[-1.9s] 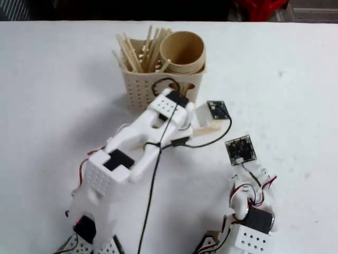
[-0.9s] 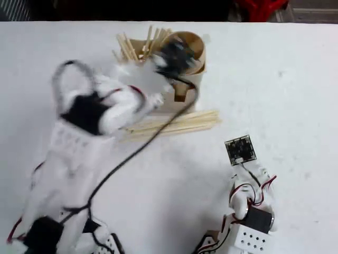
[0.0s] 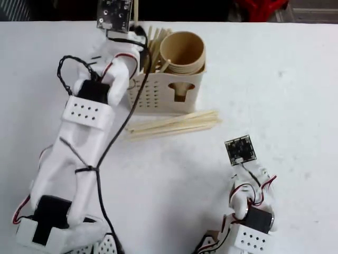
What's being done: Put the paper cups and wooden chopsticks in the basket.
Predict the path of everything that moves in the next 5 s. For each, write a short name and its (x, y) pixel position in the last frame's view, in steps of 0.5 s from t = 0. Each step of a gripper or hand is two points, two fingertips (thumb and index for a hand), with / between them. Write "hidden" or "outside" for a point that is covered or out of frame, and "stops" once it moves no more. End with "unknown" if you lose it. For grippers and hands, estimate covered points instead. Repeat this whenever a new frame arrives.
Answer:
wooden chopstick: (136, 28) (143, 39) (150, 50) stops
wooden chopstick: (168, 134) (168, 134) (168, 134) (168, 134) (168, 134) (167, 121) (165, 93) (150, 35) (139, 22) (143, 47) (152, 60)
left gripper: (133, 27)/(140, 27) (143, 69)/(148, 73) (152, 111)/(156, 119) (163, 126)/(166, 135) (167, 131)/(168, 137) (166, 119)/(168, 123) (165, 89)/(168, 92) (148, 24)/(154, 26) (135, 7)/(141, 8) (132, 7)/(145, 10) (109, 35)/(125, 37)

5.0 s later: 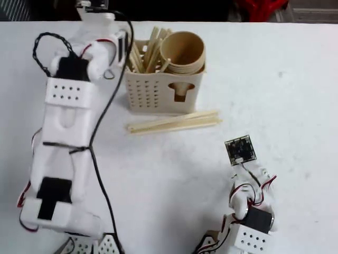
beige perforated basket: (163, 79) (161, 78) (148, 79) (115, 84) (89, 88) (82, 89) stops
stack of brown paper cups: (182, 57) (179, 54) (166, 54) (131, 59) (104, 63) (98, 64) stops
wooden chopstick: (151, 52) (147, 50) (133, 51) (97, 58) (71, 63) (64, 64) stops
wooden chopstick: (152, 60) (149, 57) (134, 58) (100, 65) (75, 70) (70, 74) stops
wooden chopstick: (173, 129) (173, 129) (173, 129) (173, 129) (173, 129) (173, 129) (172, 129) (172, 130) (171, 131) (169, 132) (169, 135)
left gripper: (109, 35)/(125, 37) (117, 51)/(127, 52) (110, 62)/(116, 63) (74, 69)/(81, 69) (44, 75)/(52, 74) (14, 80)/(22, 77) (7, 93)/(13, 90) (18, 112)/(24, 109) (29, 131)/(36, 128) (33, 137)/(40, 133) (34, 137)/(40, 134)
right gripper: (239, 176)/(245, 174) (239, 176)/(245, 174) (239, 176)/(245, 174) (239, 176)/(245, 174) (239, 176)/(245, 174) (237, 173)/(243, 171) (222, 164)/(227, 160) (199, 151)/(202, 145) (176, 139)/(177, 130) (169, 137)/(170, 128) (170, 141)/(170, 131)

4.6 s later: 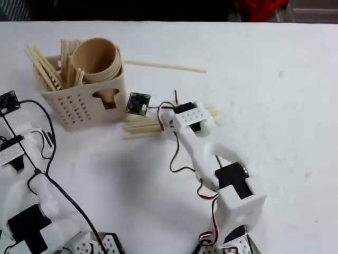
wooden chopstick: (169, 133) (169, 136) (169, 138) (170, 129) (120, 87) (80, 65) (39, 43) (44, 66) (46, 76) stops
right gripper: (169, 137)/(170, 128) (171, 142)/(170, 132) (166, 141)/(166, 137) (168, 131)/(170, 126) (126, 99)/(131, 94) (75, 60)/(81, 56) (24, 20)/(31, 19) (68, 44)/(77, 40) (108, 79)/(115, 72) (144, 120)/(147, 111) (161, 136)/(162, 126)

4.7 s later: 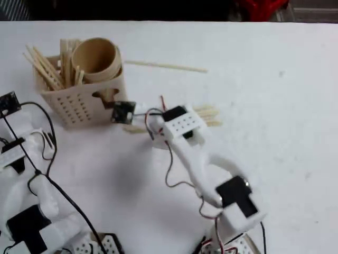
pair of wooden chopsticks: (176, 126) (176, 126) (176, 126) (176, 128) (176, 128) (176, 128) (175, 135) (176, 134) (163, 111) (109, 69) (51, 43)
right gripper: (159, 137)/(160, 127) (162, 135)/(163, 126) (166, 133)/(166, 124) (170, 136)/(170, 127) (173, 139)/(172, 129) (172, 136)/(171, 127) (173, 139)/(173, 133) (173, 136)/(174, 131) (161, 117)/(165, 111) (105, 73)/(113, 66) (34, 32)/(43, 26)

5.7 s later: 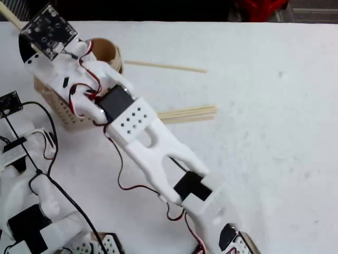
pair of wooden chopsticks: (36, 46) (46, 77) stops
wooden chopstick: (165, 66) (165, 66) (165, 66) (165, 66) (165, 67) (164, 69) (164, 69) (164, 69) (165, 71) (166, 72) (169, 83)
right gripper: (22, 34)/(34, 27) (80, 35)/(90, 30) (188, 56)/(198, 50) (189, 68)/(196, 62) (185, 73)/(192, 67) (185, 76)/(192, 70) (189, 95)/(194, 90) (204, 79)/(212, 76) (196, 78)/(205, 76) (188, 77)/(197, 76) (190, 94)/(198, 91)
human hand: outside outside outside (219, 253)/(186, 245) (218, 250)/(179, 231) outside outside outside outside outside outside

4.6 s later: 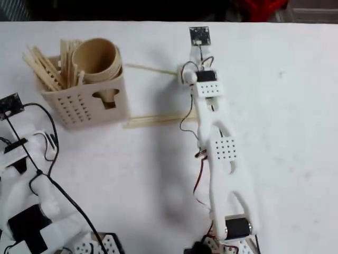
wooden chopstick: (166, 72) (170, 86) (170, 86) (170, 86) (170, 86) (174, 85) (178, 84) (183, 83) (184, 103) (186, 123) (187, 143)
left gripper: (36, 139)/(42, 136) (39, 144)/(45, 141) stops
right gripper: (186, 77)/(196, 76) (191, 98)/(199, 95) (174, 96)/(181, 89) (174, 106)/(180, 99) (194, 93)/(202, 86) (199, 94)/(205, 88) (199, 98)/(205, 93) (200, 103)/(204, 99) (202, 122)/(206, 118) (205, 141)/(208, 137) (207, 160)/(210, 156)

